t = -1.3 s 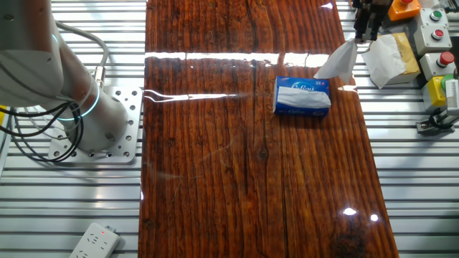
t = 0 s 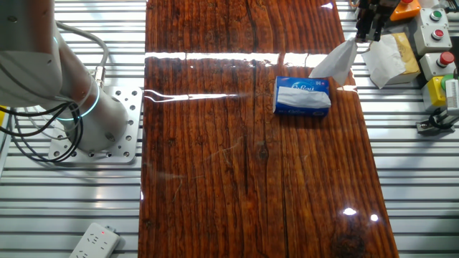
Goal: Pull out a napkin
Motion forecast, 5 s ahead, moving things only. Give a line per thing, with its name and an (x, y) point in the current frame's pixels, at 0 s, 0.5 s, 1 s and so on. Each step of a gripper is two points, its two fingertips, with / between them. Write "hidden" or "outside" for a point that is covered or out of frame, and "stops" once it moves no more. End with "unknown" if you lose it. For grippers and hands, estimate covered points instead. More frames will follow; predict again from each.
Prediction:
white napkin: (337, 63) (336, 63) (335, 63) (335, 64) (335, 64) (336, 64) (337, 64) (337, 64) (326, 54) (309, 51) (300, 47)
gripper: (359, 41)/(359, 41) (359, 41)/(359, 41) (359, 41)/(359, 41) (359, 41)/(359, 41) (359, 41)/(359, 41) (358, 41)/(358, 41) (359, 41)/(359, 41) (357, 39)/(357, 39) (341, 28)/(341, 28) (320, 24)/(320, 24) (311, 19)/(311, 19)

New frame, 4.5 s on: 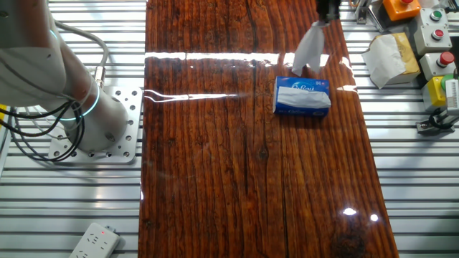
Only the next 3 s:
white napkin: (309, 51) (300, 47) (294, 45) (293, 45) (281, 47) (270, 47) (270, 47)
gripper: (320, 24)/(320, 24) (311, 19)/(311, 19) (305, 19)/(305, 19) (305, 19)/(305, 19) (305, 17)/(304, 20) (304, 14)/(305, 26) (305, 16)/(306, 29)

